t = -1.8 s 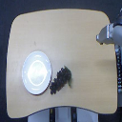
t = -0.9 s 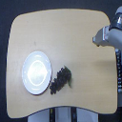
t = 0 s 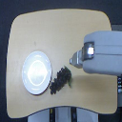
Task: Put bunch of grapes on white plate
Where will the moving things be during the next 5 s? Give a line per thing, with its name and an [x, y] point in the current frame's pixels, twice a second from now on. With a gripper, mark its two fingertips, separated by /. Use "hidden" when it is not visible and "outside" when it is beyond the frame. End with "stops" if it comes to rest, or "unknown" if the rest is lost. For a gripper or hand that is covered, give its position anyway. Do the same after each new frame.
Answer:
grey robot gripper: [76, 66]/[89, 66] [63, 77]/[75, 77] [55, 81]/[68, 81] [54, 77]/[66, 76] [55, 78]/[66, 77] [56, 80]/[67, 79] [58, 81]/[66, 81] [59, 81]/[64, 81] [58, 79]/[63, 79] [56, 77]/[65, 76] [56, 77]/[66, 76]

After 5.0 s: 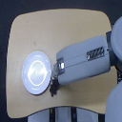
bunch of dark grapes: [60, 79] [60, 79] [59, 76] [58, 74] [53, 71] [47, 67] [39, 71] [31, 80] [30, 82] [30, 81] [31, 79]
grey robot gripper: [56, 77]/[66, 76] [59, 78]/[65, 77] [58, 75]/[63, 74] [56, 72]/[61, 72] [51, 68]/[56, 68] [44, 63]/[49, 63] [35, 68]/[40, 68] [28, 77]/[33, 77] [26, 80]/[31, 79] [27, 79]/[32, 78] [28, 78]/[33, 77]

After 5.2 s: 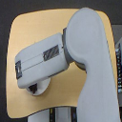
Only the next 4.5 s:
grey robot gripper: [28, 77]/[33, 77] [28, 77]/[34, 76] [27, 76]/[35, 75] [26, 74]/[37, 73] [25, 72]/[38, 71] [23, 70]/[37, 69] [20, 63]/[34, 62] [24, 54]/[39, 54] [47, 52]/[62, 52] [71, 50]/[85, 50]

